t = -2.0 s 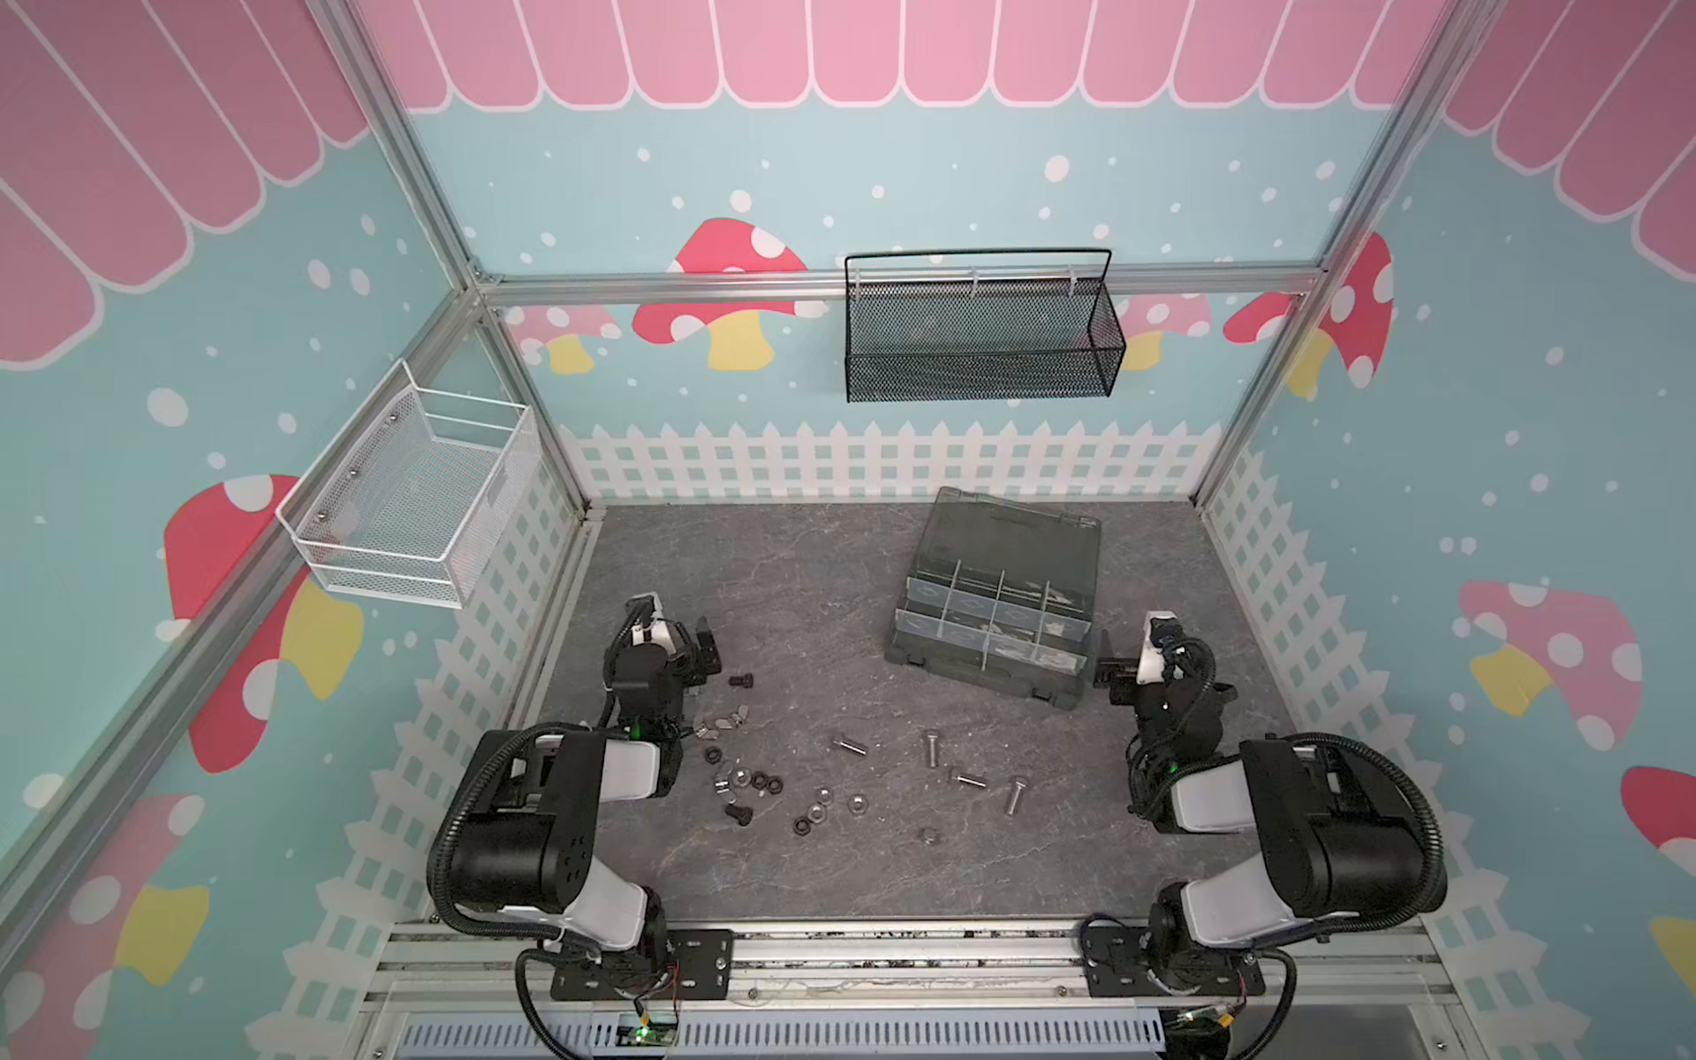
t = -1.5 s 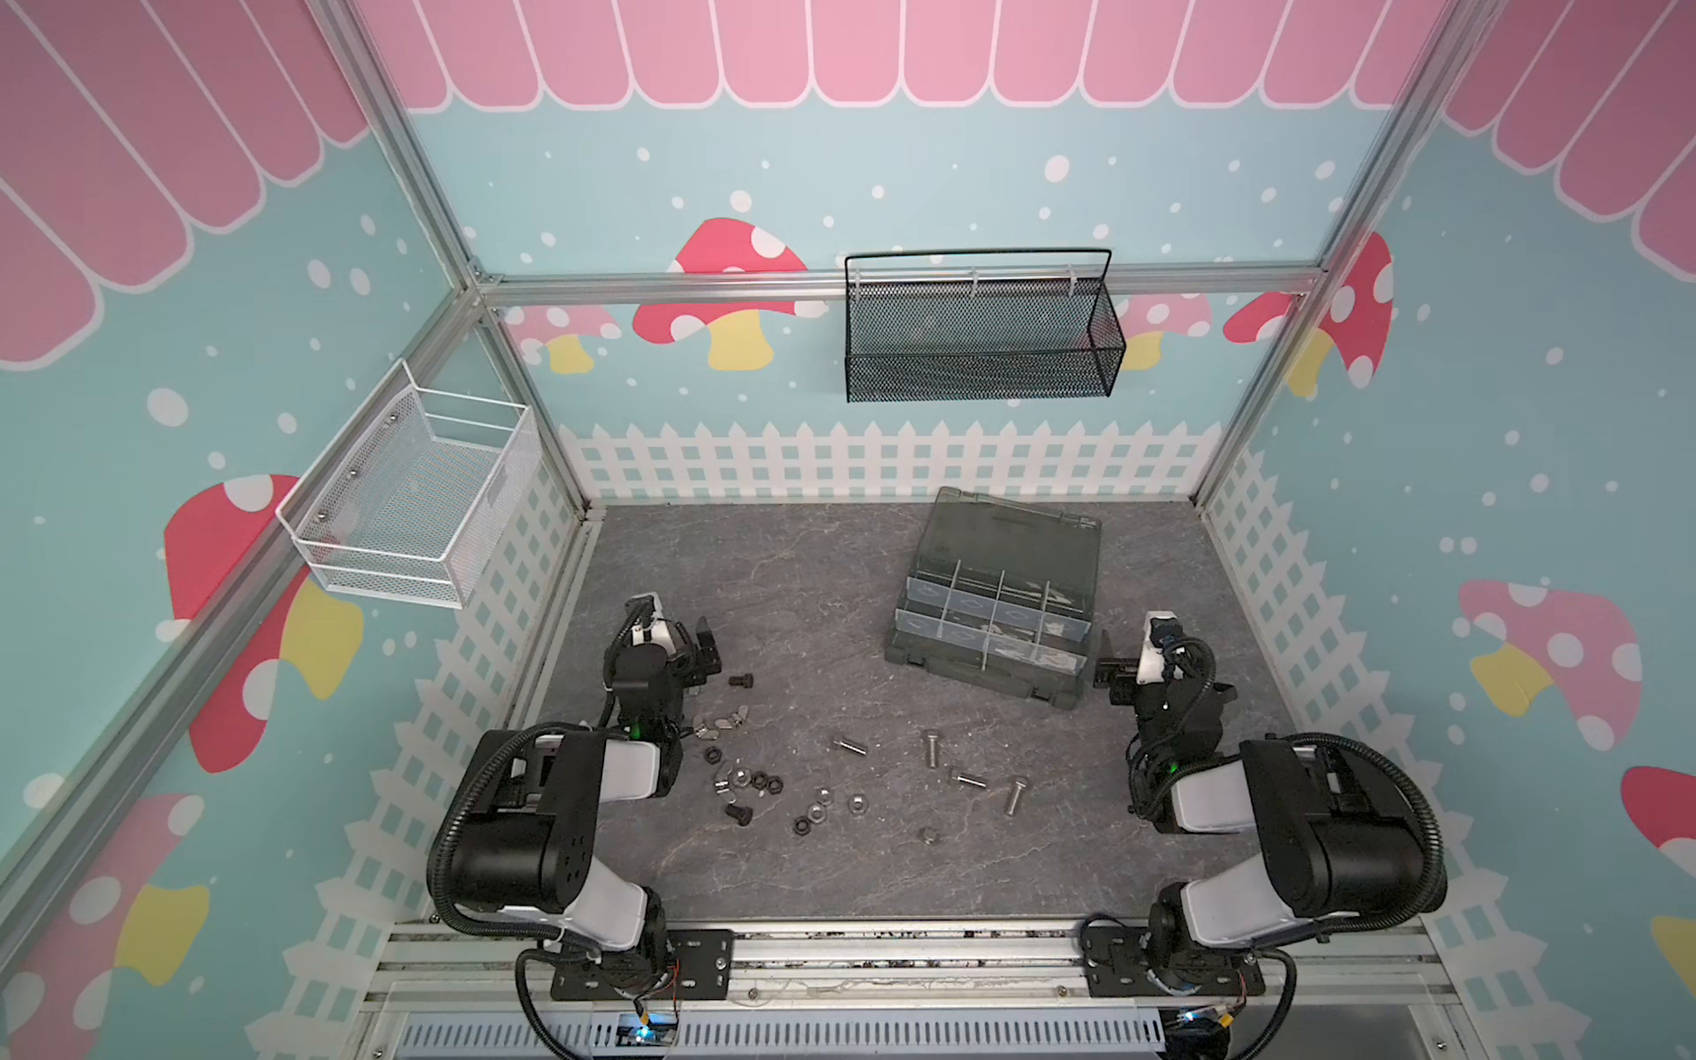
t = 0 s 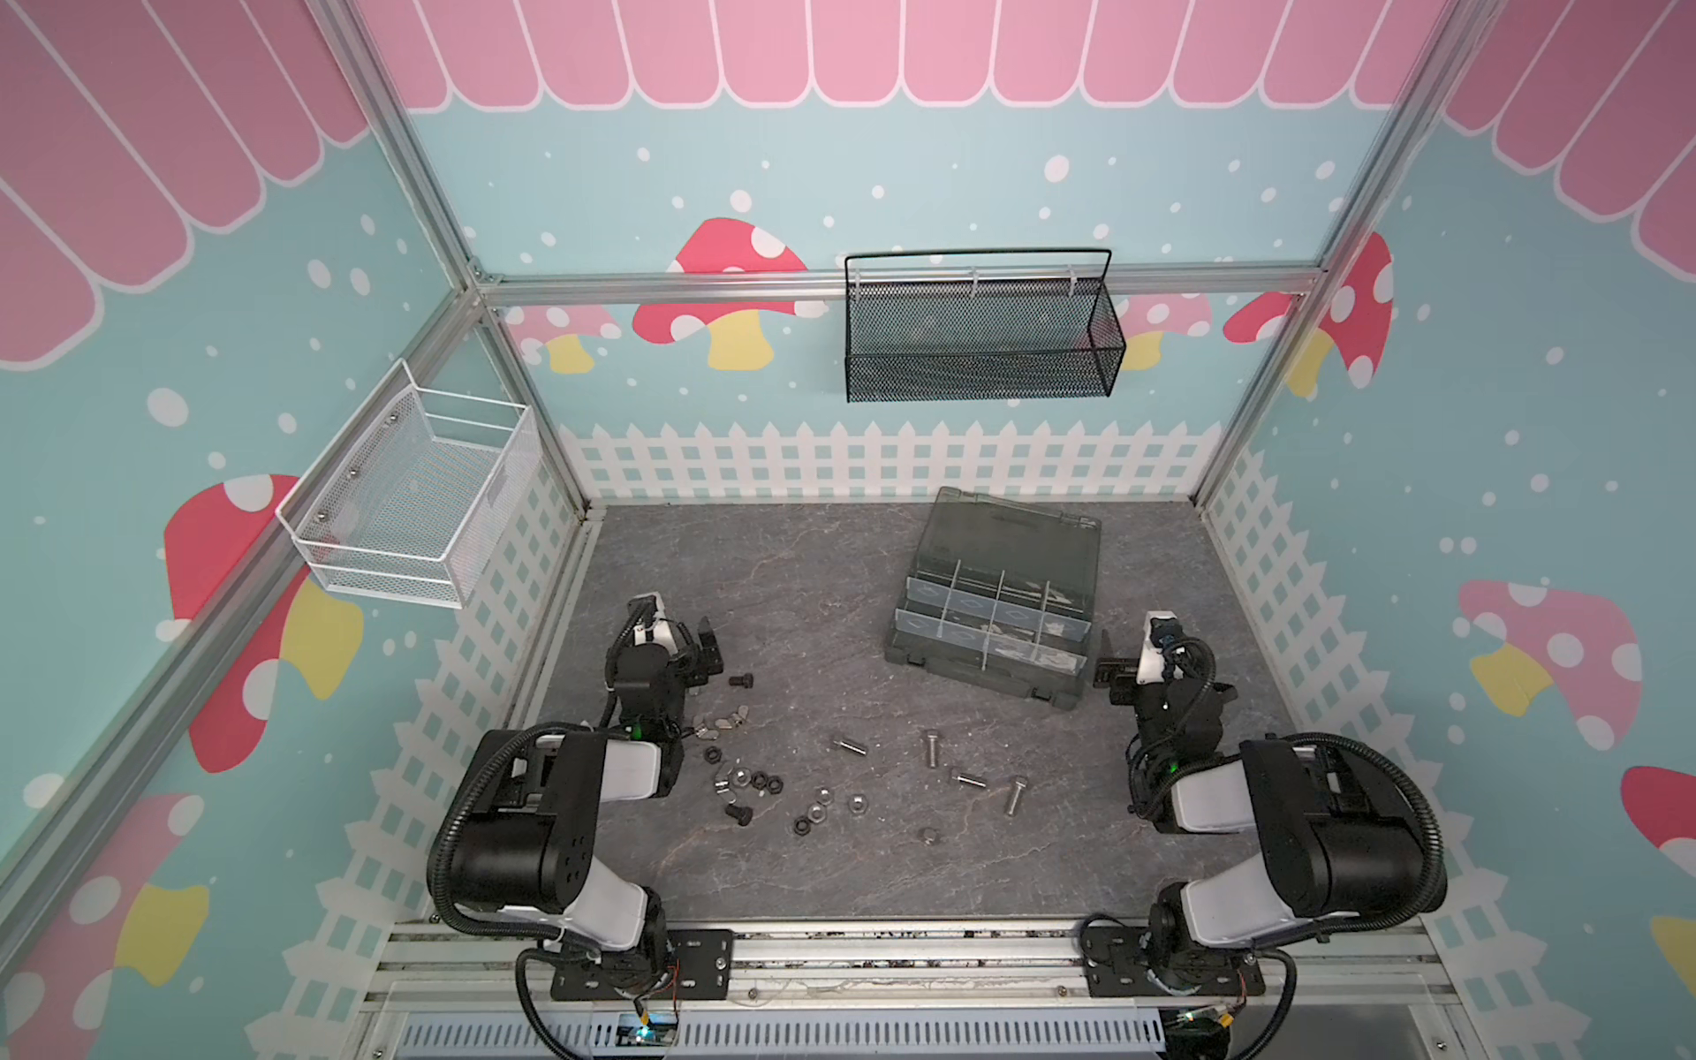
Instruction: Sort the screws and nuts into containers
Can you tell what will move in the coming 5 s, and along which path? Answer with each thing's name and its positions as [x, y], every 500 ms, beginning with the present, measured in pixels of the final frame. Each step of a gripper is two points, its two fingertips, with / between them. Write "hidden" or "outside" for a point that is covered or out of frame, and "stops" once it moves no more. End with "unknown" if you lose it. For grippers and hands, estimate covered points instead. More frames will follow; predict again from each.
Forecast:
left gripper: [633, 620]/[702, 617] [631, 620]/[702, 617] [602, 599]/[681, 596] [591, 604]/[665, 599] [607, 617]/[668, 612] [652, 668]/[697, 657] [665, 678]/[702, 669] [675, 685]/[705, 678] [679, 686]/[702, 679] [683, 686]/[698, 681] [692, 679]/[705, 674]

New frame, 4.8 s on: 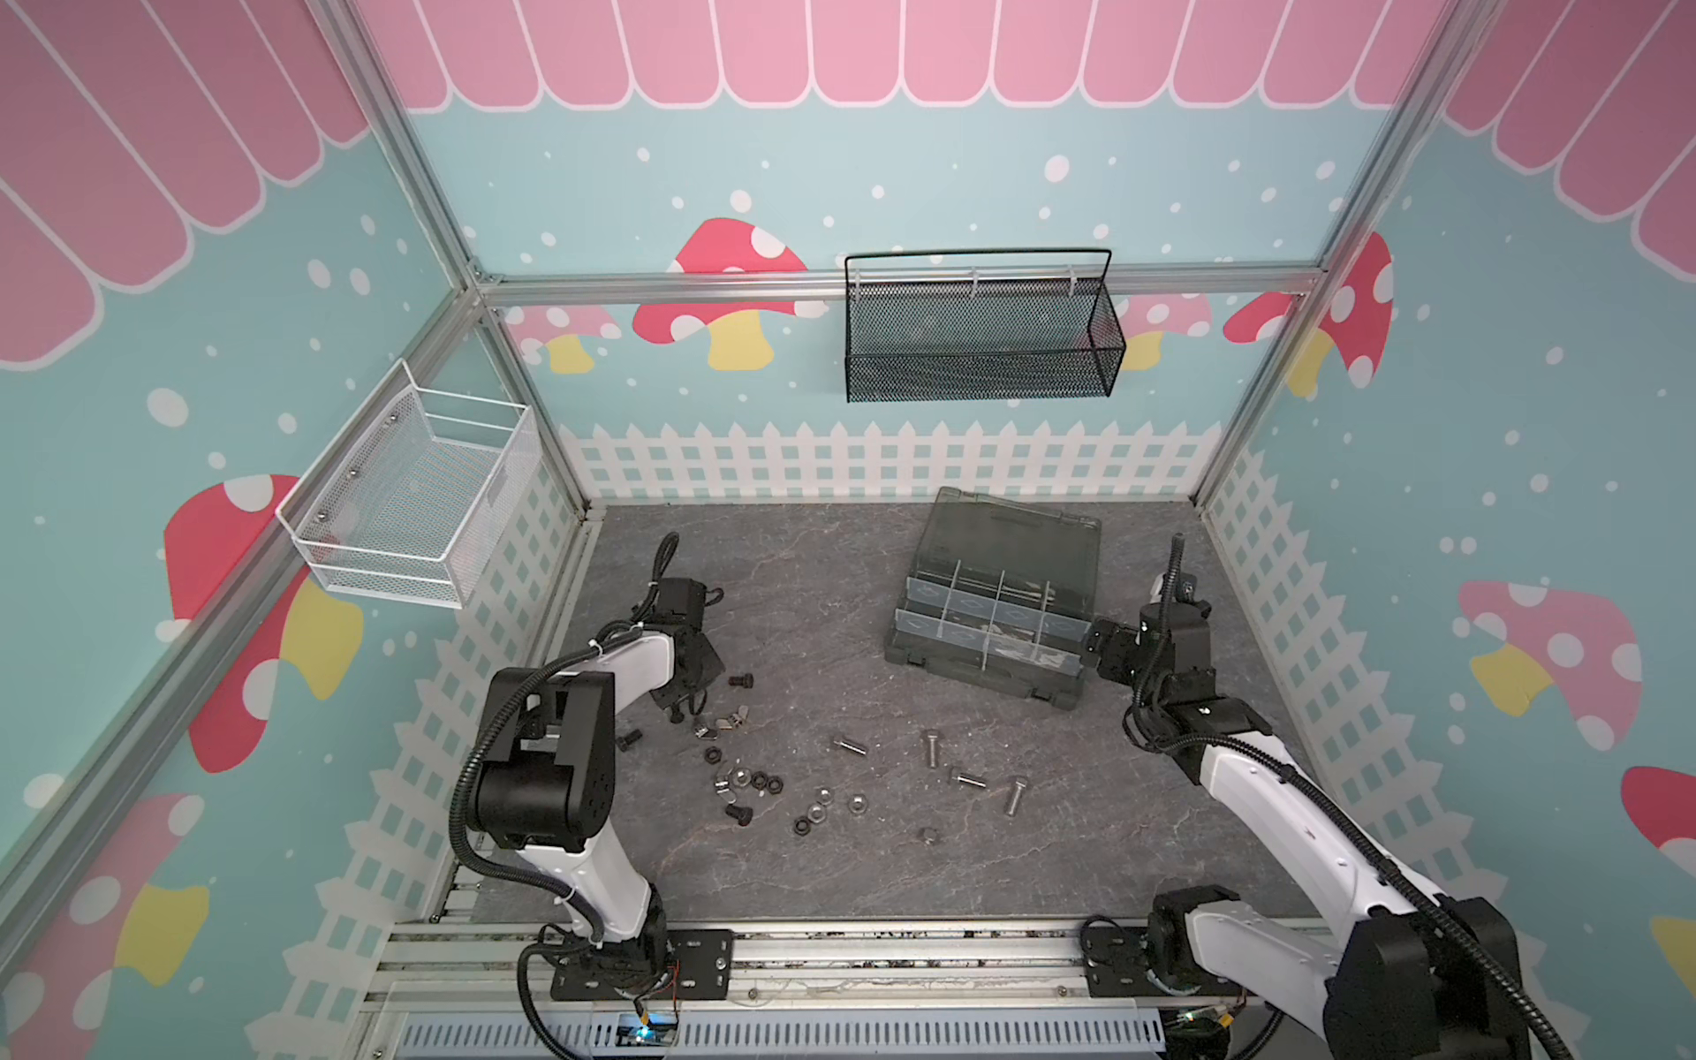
left gripper: [684, 686]/[697, 681] [705, 668]/[718, 662] [853, 640]/[865, 642] [946, 631]/[957, 636] [946, 644]/[957, 649] [895, 656]/[913, 663] [844, 669]/[870, 678] [782, 689]/[814, 697] [748, 699]/[780, 707] [734, 705]/[764, 713] [727, 711]/[754, 718]

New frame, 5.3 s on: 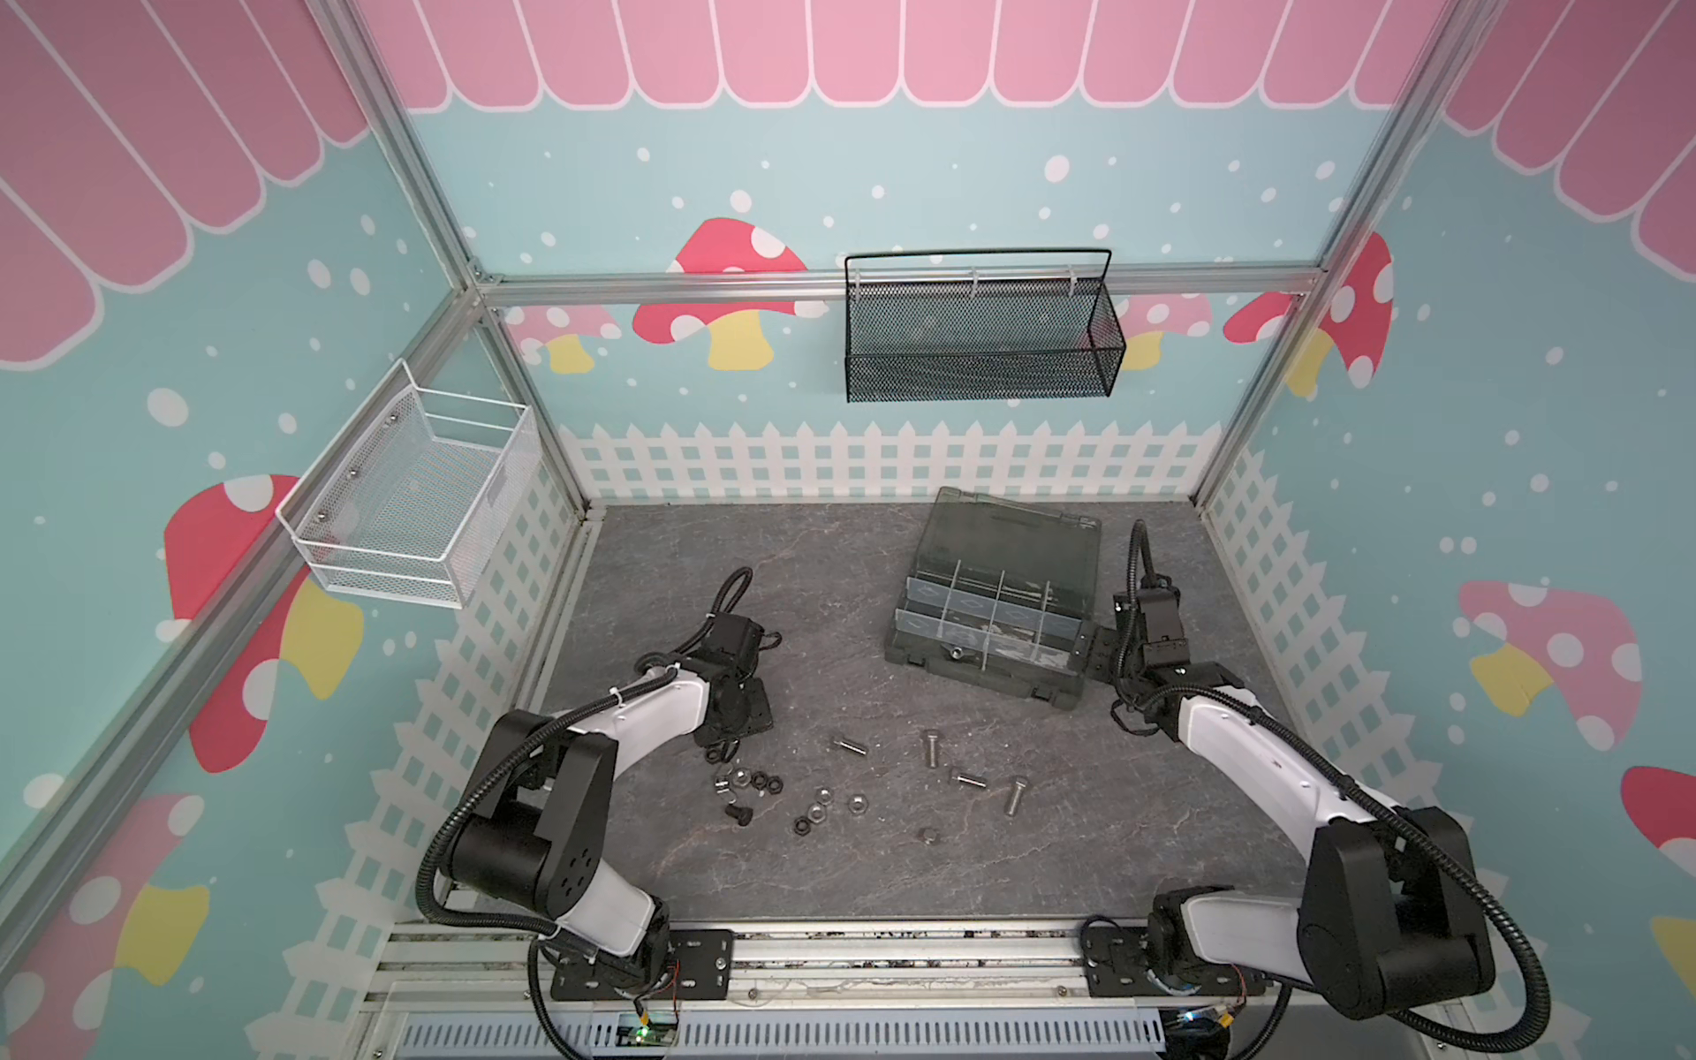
left gripper: [724, 715]/[747, 721] [726, 715]/[739, 721] [727, 714]/[740, 720] [743, 702]/[756, 708] [812, 666]/[826, 671] [885, 648]/[898, 654] [940, 642]/[951, 650] [956, 646]/[966, 653] [955, 644]/[971, 657] [937, 629]/[958, 642] [859, 647]/[884, 658]

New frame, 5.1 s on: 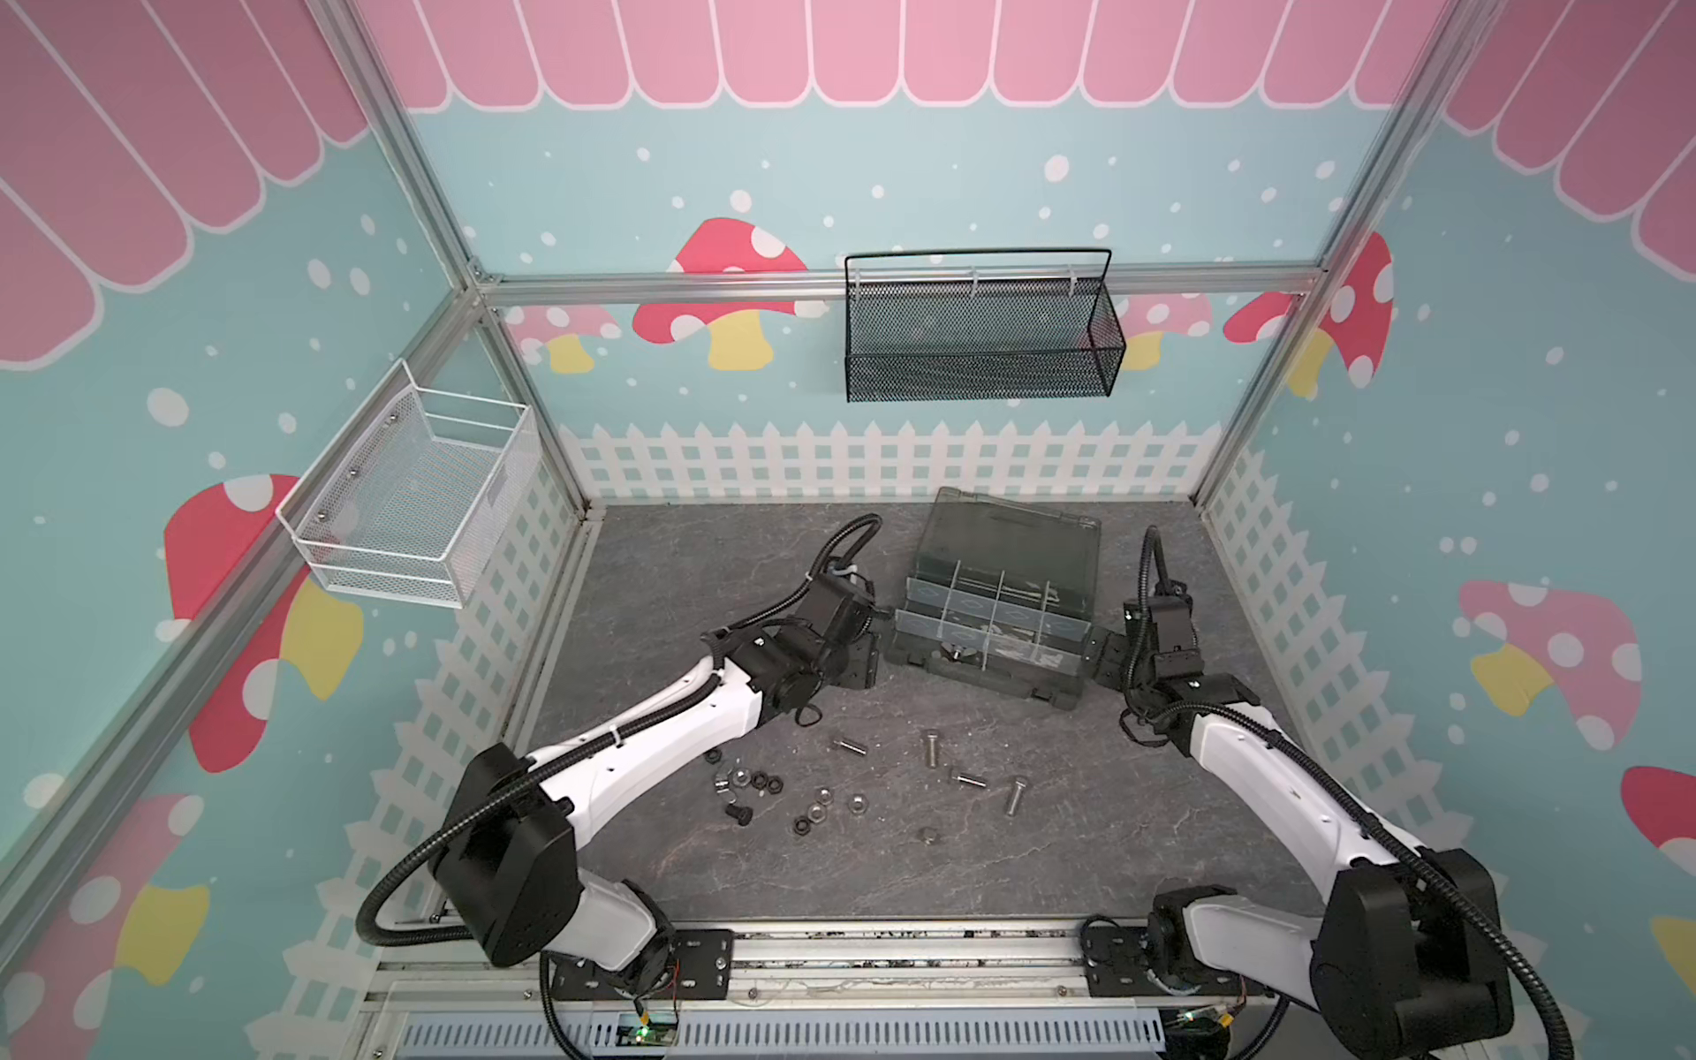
left gripper: [840, 652]/[866, 662] [768, 715]/[798, 726] [732, 747]/[763, 758] [711, 767]/[740, 777] [714, 771]/[737, 779] [717, 775]/[733, 781] [718, 776]/[731, 782] [712, 759]/[725, 765] [775, 689]/[788, 695] [876, 626]/[889, 631] [913, 625]/[926, 630]

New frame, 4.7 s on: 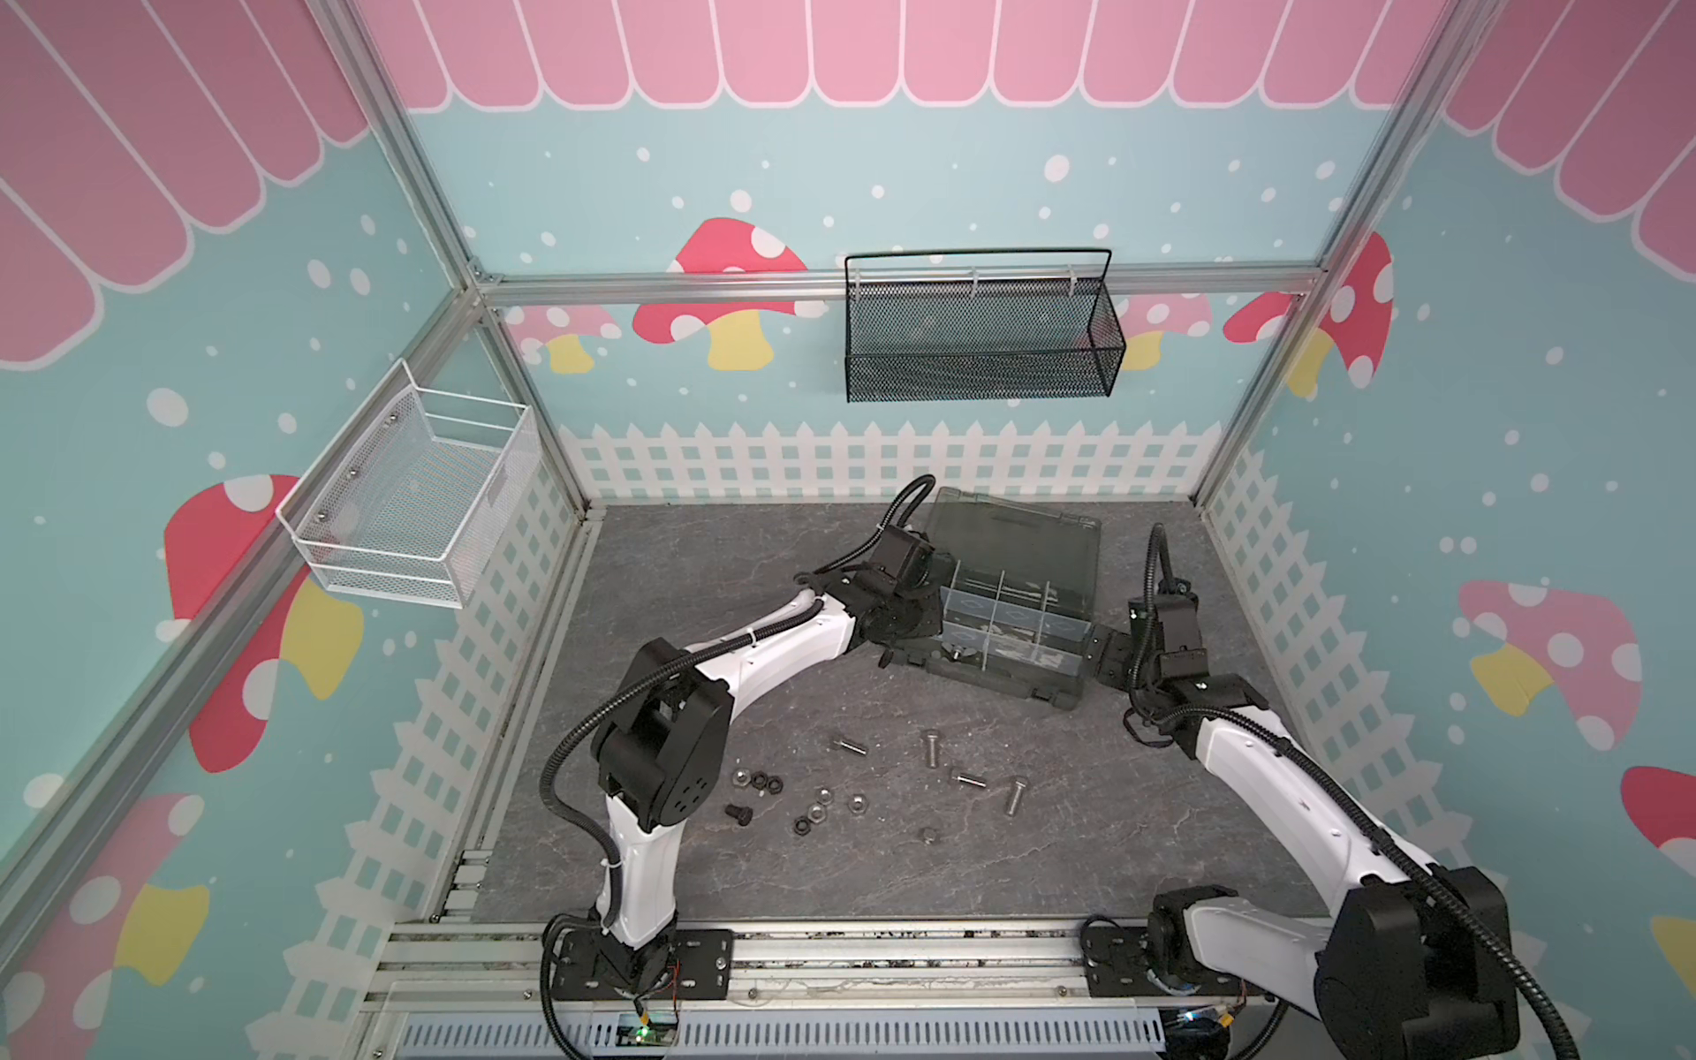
left gripper: [912, 615]/[925, 620] [914, 634]/[927, 639] [905, 638]/[924, 646] [871, 633]/[893, 641] [788, 668]/[813, 676] [707, 715]/[734, 723] [696, 725]/[722, 733] [698, 729]/[715, 734] [722, 713]/[735, 718] [806, 654]/[819, 660] [885, 619]/[897, 626]

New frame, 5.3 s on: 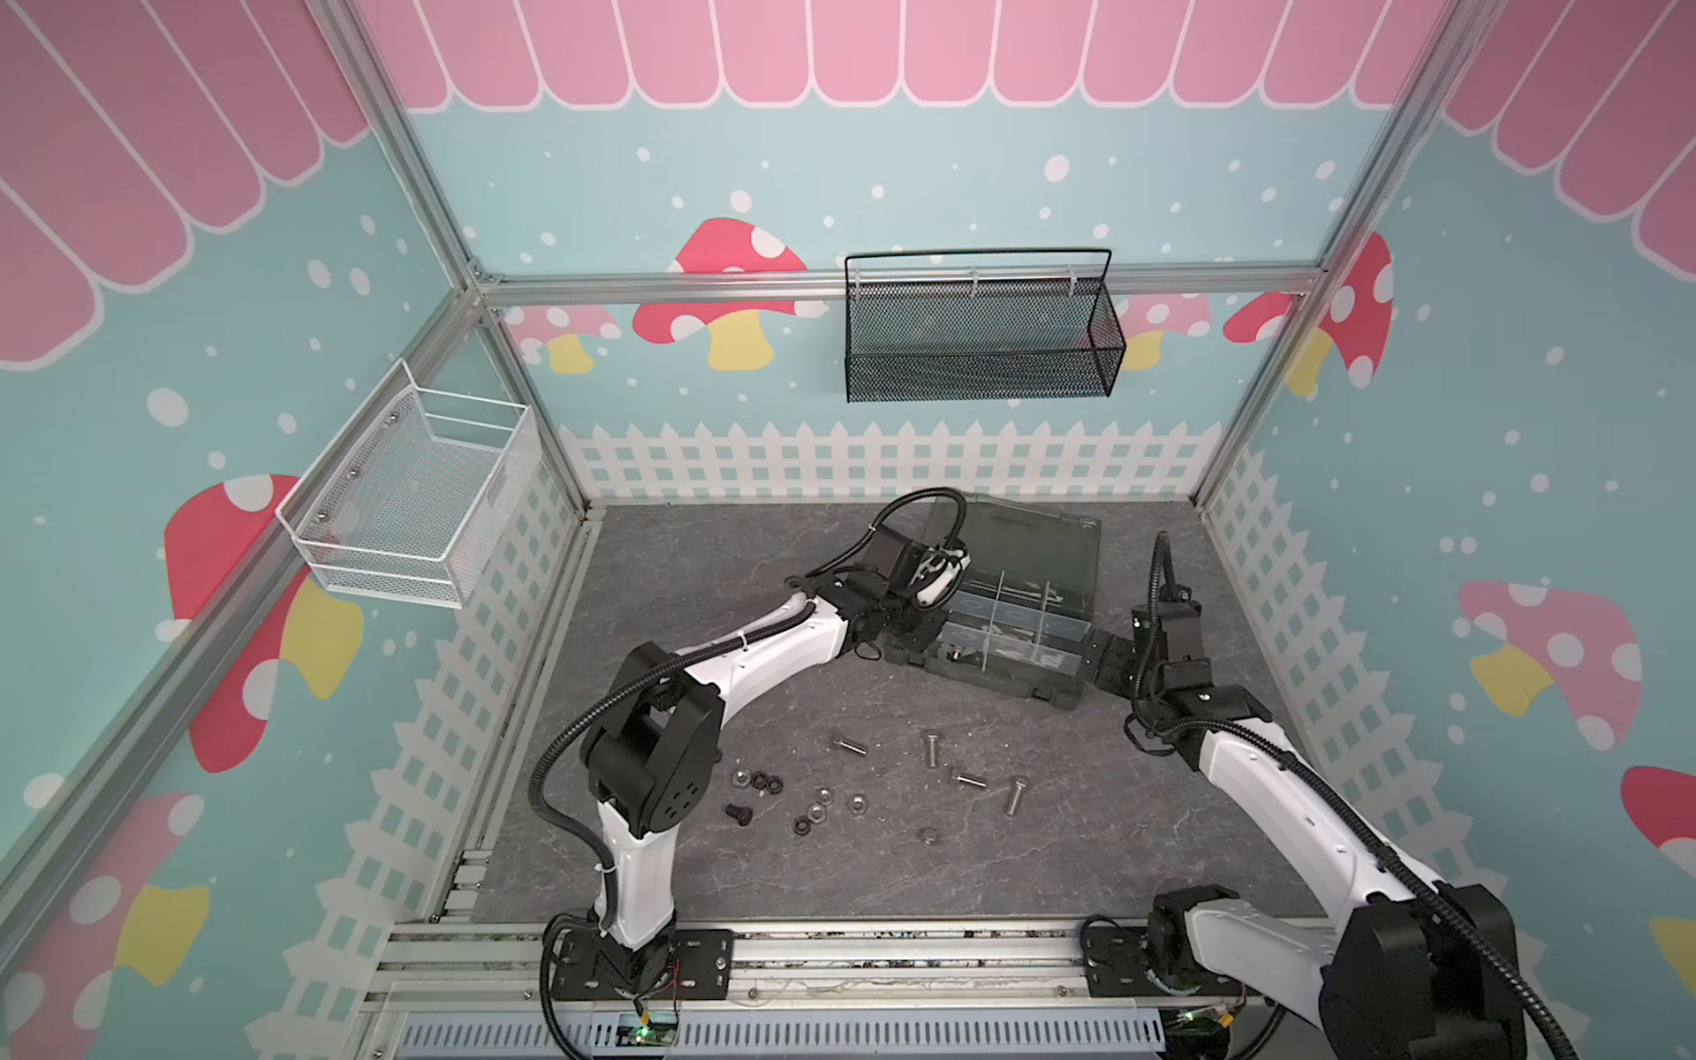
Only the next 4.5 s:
left gripper: [925, 615]/[936, 623] [933, 636]/[941, 644] [930, 641]/[941, 652] [915, 632]/[937, 653] [900, 622]/[933, 654] [878, 617]/[922, 654] [831, 625]/[882, 649] [791, 632]/[848, 648] [774, 632]/[833, 646] [755, 631]/[814, 642]
right gripper: [1110, 649]/[1166, 647] [1110, 649]/[1166, 647] [1110, 649]/[1166, 647] [1091, 668]/[1144, 660] [1072, 687]/[1123, 673] [1051, 711]/[1098, 693] [1022, 753]/[1064, 740] [1004, 788]/[1039, 780] [1008, 798]/[1027, 794] [1002, 763]/[1015, 760]

